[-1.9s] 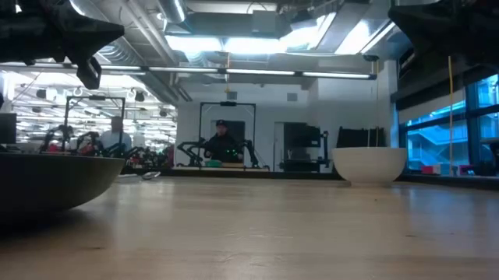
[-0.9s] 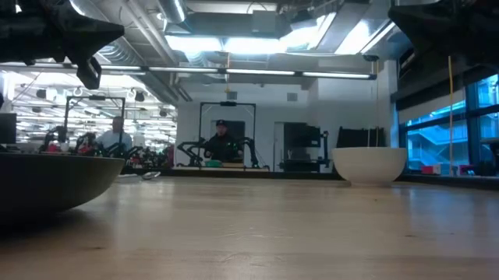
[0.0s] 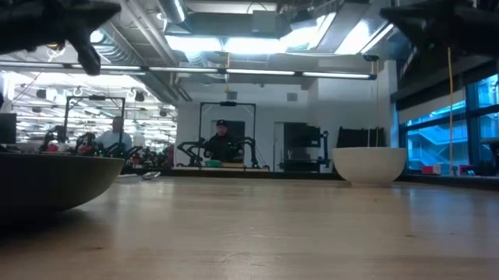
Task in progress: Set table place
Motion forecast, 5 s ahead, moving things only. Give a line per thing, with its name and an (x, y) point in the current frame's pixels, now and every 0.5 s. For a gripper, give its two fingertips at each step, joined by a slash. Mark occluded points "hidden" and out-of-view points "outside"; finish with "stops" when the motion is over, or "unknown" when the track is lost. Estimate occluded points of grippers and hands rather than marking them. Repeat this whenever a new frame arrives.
robot's left gripper: (120, 5)/(120, 5) outside outside outside (88, 24)/(82, 14) (82, 74)/(74, 68) (84, 97)/(74, 92) (68, 138)/(57, 135) (63, 159)/(52, 157) (63, 162)/(53, 161) (71, 160)/(64, 159)
robot's right gripper: (381, 2)/(380, 4) outside outside outside outside outside outside outside stops

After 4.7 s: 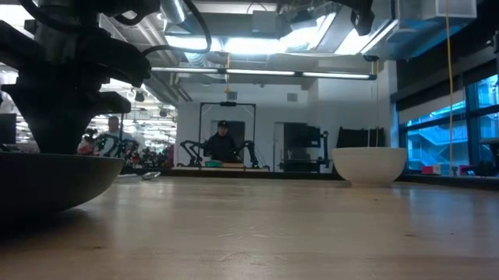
dark shallow plate: (48, 184) (49, 184) (50, 184) (51, 184) (64, 183) (98, 167) (230, 124) (242, 149) (242, 165) (237, 180) (240, 183)
robot's left gripper: (62, 162)/(55, 161) (76, 161)/(70, 160) (84, 160)/(79, 159) (75, 172)/(69, 172) (67, 175)/(65, 175) (154, 136)/(154, 136) (205, 122)/(205, 122) (198, 147)/(198, 147) (199, 151)/(199, 151) (194, 166)/(195, 166) (203, 166)/(206, 164)
robot's right gripper: outside outside outside outside outside outside outside/(314, 6) outside/(316, 13) stops

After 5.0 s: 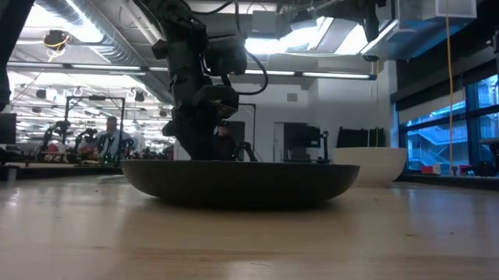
metal spoon: (131, 177) (131, 177) (131, 177) (131, 177) (131, 177) (131, 177) (131, 177) (130, 177) (129, 172) (128, 163) (127, 154)
robot's left gripper: (203, 166)/(206, 164) (198, 164)/(203, 161) (187, 120)/(192, 117) (133, 132)/(140, 132) (133, 158)/(139, 158) (133, 168)/(139, 168) (128, 171)/(134, 171) (128, 171)/(134, 171) (125, 182)/(130, 182) (125, 181)/(126, 181) (139, 155)/(140, 155)
robot's right gripper: outside/(316, 13) outside/(316, 13) (313, 0)/(316, 13) (313, 2)/(316, 16) (316, 11)/(319, 24) stops

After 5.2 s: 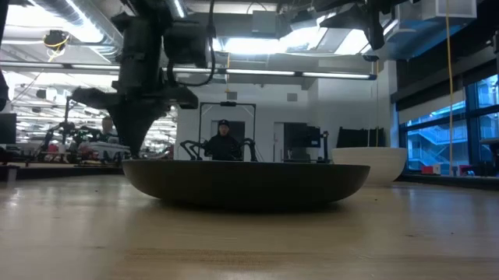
metal spoon: (127, 151) (110, 164) (92, 176) (84, 185) (75, 185) (69, 187) (71, 189) (72, 189) (74, 189) (80, 188) (83, 189)
robot's left gripper: (127, 153)/(130, 153) (108, 152)/(111, 152) (88, 177)/(92, 177) (96, 185)/(100, 185) (84, 186)/(87, 186) (80, 196)/(84, 196) (78, 197)/(83, 196) (77, 197)/(87, 196) (73, 198)/(83, 197) (95, 185)/(105, 185) (90, 182)/(99, 182)

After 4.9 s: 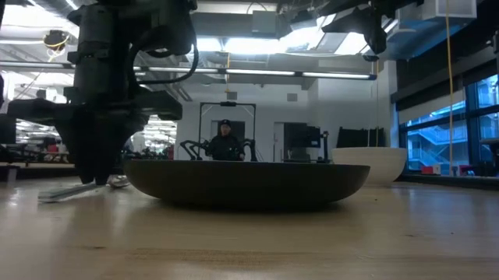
metal spoon: (83, 189) (82, 189) (81, 188) (81, 188) (81, 188) (80, 188) (78, 188) (76, 188) (73, 188) (70, 188) (69, 188)
robot's left gripper: (90, 183)/(99, 182) (83, 182)/(92, 182) (96, 170)/(105, 169) (87, 169)/(95, 168) (96, 165)/(96, 165) (70, 201)/(70, 201) (63, 199)/(63, 199) (61, 198)/(61, 198) (94, 183)/(95, 183) (80, 142)/(80, 142) (20, 170)/(20, 170)

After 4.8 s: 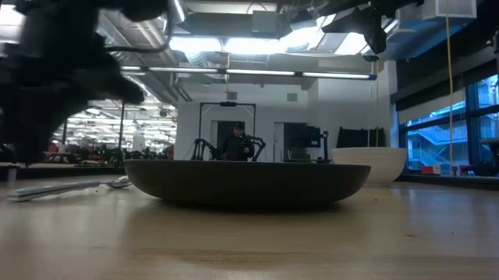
robot's left gripper: (24, 161)/(24, 161) (20, 171)/(20, 171) (10, 184)/(10, 184) (21, 185)/(21, 185) (27, 185)/(27, 185) (45, 127)/(45, 127) (136, 16)/(136, 16) (124, 33)/(124, 33) (108, 61)/(115, 61) (123, 60)/(130, 59) (123, 60)/(129, 59)
robot's right gripper: (319, 16)/(321, 29) (319, 16)/(321, 29) (319, 16)/(321, 29) (319, 16)/(321, 29) (319, 16)/(321, 29) (318, 15)/(321, 29) (331, 33)/(336, 49) (495, 32)/outside outside outside outside

